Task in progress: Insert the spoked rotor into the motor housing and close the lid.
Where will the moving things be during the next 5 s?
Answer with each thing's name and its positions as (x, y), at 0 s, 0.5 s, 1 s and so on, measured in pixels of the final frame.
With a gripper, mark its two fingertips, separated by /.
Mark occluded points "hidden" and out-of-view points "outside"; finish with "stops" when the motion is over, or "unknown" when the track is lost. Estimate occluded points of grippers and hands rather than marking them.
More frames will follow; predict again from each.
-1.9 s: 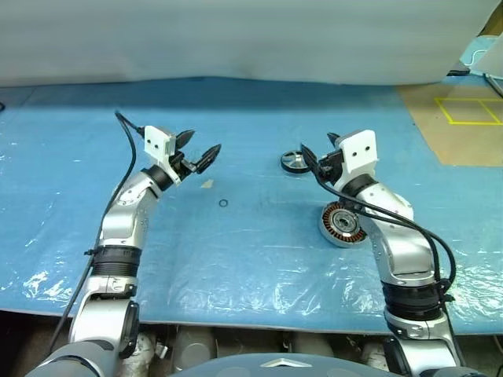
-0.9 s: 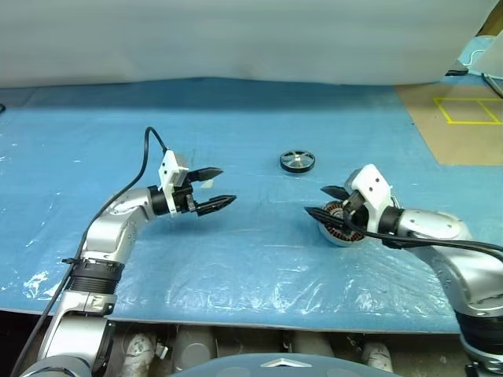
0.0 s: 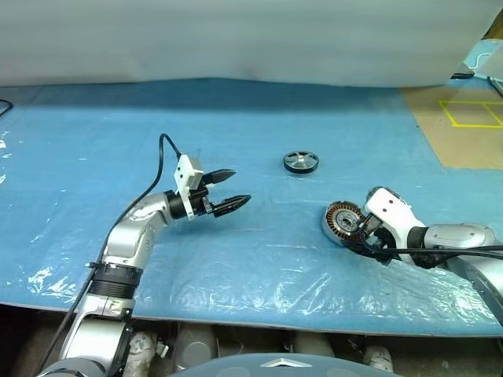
motor housing with copper coils: (346, 223) (346, 222) (344, 221) (345, 221) (345, 221) (338, 219) (316, 208) (292, 202) (284, 201) (277, 200) (274, 203)
round motor lid: (385, 204) (385, 200) (383, 200) (383, 200) (382, 200) (376, 196) (348, 185) (320, 176) (303, 172) (287, 168) (273, 167)
spoked rotor: (301, 162) (302, 162) (301, 162) (301, 162) (301, 162) (299, 162) (293, 161) stops
left gripper: (236, 172)/(251, 196) (251, 199)/(258, 233) (263, 208)/(265, 249) (271, 201)/(275, 243) (272, 200)/(277, 241) (268, 198)/(273, 239) (249, 189)/(255, 226) (225, 179)/(234, 211) (228, 180)/(238, 212) (231, 181)/(242, 212) (234, 182)/(246, 213)
right gripper: (355, 223)/(341, 241) (345, 216)/(331, 235) (340, 217)/(327, 238) (345, 216)/(331, 231) (346, 216)/(333, 235) (339, 214)/(327, 237) (314, 204)/(307, 222) (290, 196)/(288, 211) (286, 197)/(288, 211) (281, 198)/(288, 210) (273, 196)/(285, 210)

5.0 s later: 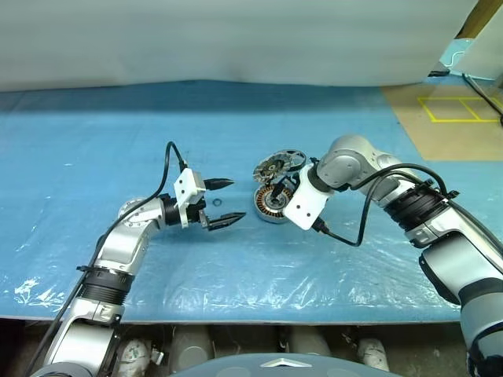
motor housing with copper coils: (274, 203) (281, 204) (280, 204) (282, 205) (283, 206) stops
round motor lid: (273, 167) (280, 169) (278, 169) (281, 170) (283, 170) stops
spoked rotor: (289, 160) (296, 163) (294, 162) (297, 162) (299, 163) stops
small black ring: (217, 202) (222, 202) (222, 202) (223, 202) (225, 203) (227, 203) (227, 203) (226, 203) (241, 206) (267, 205) (286, 207)
left gripper: (234, 182)/(246, 213) (228, 181)/(240, 211) (221, 178)/(235, 206) (220, 183)/(231, 211) (221, 190)/(231, 217) (224, 191)/(235, 215) (228, 193)/(235, 209) (229, 198)/(232, 206) (243, 202)/(246, 210) (268, 200)/(270, 209) (288, 201)/(288, 212)
right gripper: (273, 196)/(285, 210) (311, 187)/(315, 221) (315, 190)/(297, 210) (297, 199)/(282, 225) (287, 206)/(275, 234) (289, 206)/(277, 234) (290, 206)/(277, 234) (292, 207)/(279, 235) (300, 207)/(285, 232) (309, 207)/(291, 229) (316, 207)/(296, 227)

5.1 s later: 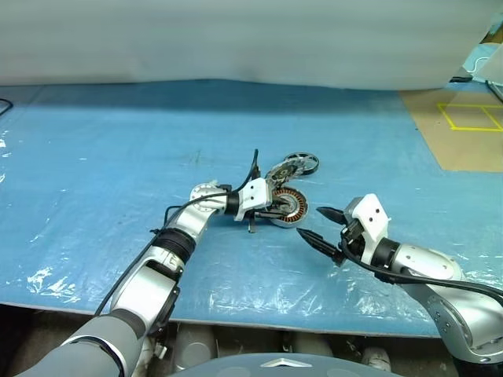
left gripper: (287, 203)/(286, 215) (287, 200)/(287, 210) (288, 201)/(289, 210) (288, 200)/(288, 209) (287, 199)/(287, 208) (286, 198)/(286, 207) (287, 194)/(288, 209) (287, 191)/(291, 211) (288, 187)/(294, 212) (269, 191)/(274, 216) (254, 194)/(259, 219)
right gripper: (316, 208)/(296, 228) (317, 214)/(298, 233) (317, 217)/(298, 237) (317, 219)/(299, 240) (317, 220)/(299, 241) (317, 221)/(299, 241) (317, 220)/(299, 241) (317, 219)/(299, 240) (317, 218)/(299, 239) (300, 210)/(292, 221) (288, 201)/(288, 204)

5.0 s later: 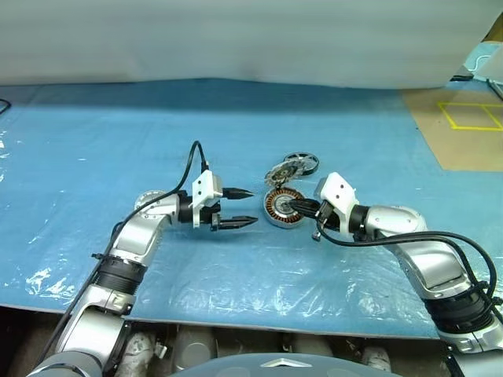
right gripper: (288, 201)/(288, 204) (292, 199)/(291, 202) (288, 207)/(288, 210) (286, 206)/(286, 209) (281, 203)/(281, 207) (273, 195)/(273, 198) (276, 200)/(276, 203) (276, 202)/(276, 205) (267, 200)/(267, 203) (277, 196)/(277, 200) (277, 200)/(277, 203)

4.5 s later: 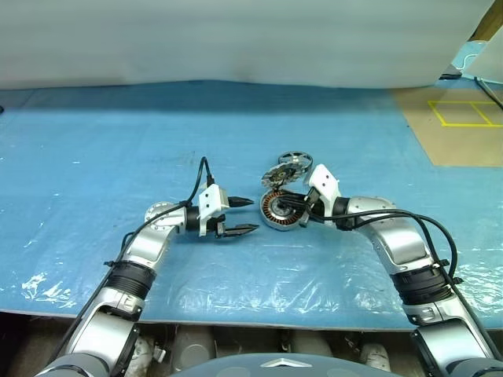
left gripper: (255, 203)/(259, 226) (255, 204)/(260, 227) (255, 205)/(260, 228) (255, 205)/(260, 228) (255, 204)/(259, 228) (248, 185)/(255, 207) (240, 156)/(248, 177) (240, 158)/(249, 179) (240, 161)/(251, 182) (244, 161)/(253, 182) (246, 163)/(255, 185)
right gripper: (277, 196)/(277, 200) (277, 200)/(277, 203) (276, 203)/(276, 206) (275, 200)/(275, 203) (274, 192)/(274, 196) (324, 173)/(324, 176) (307, 130)/(307, 133) (295, 155)/(296, 159) (294, 159)/(297, 165) (295, 161)/(299, 169) (306, 164)/(306, 174)

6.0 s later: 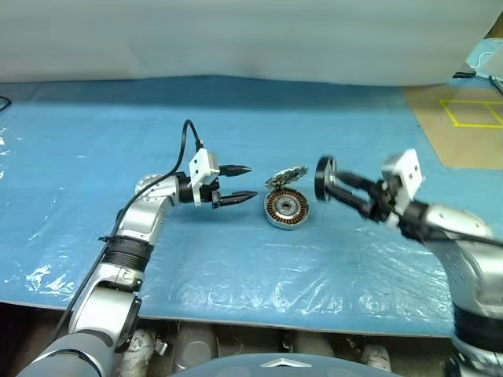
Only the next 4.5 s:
motor housing with copper coils: (286, 208) (283, 206) (280, 200) stops
spoked rotor: (325, 178) (307, 206) (286, 198) (287, 193) (286, 192) (282, 190) (280, 189) (282, 190) (284, 191) (278, 196)
left gripper: (251, 169)/(259, 192) (251, 183)/(255, 208) (253, 188)/(256, 214) (254, 187)/(258, 212) (256, 188)/(259, 213) stops
right gripper: (334, 173)/(325, 187) (315, 199)/(308, 214) (293, 193)/(287, 206) (294, 187)/(287, 200) (291, 185)/(284, 198) (287, 183)/(281, 197) (285, 182)/(279, 197) (289, 180)/(282, 199) (292, 179)/(286, 200) (288, 174)/(274, 203)

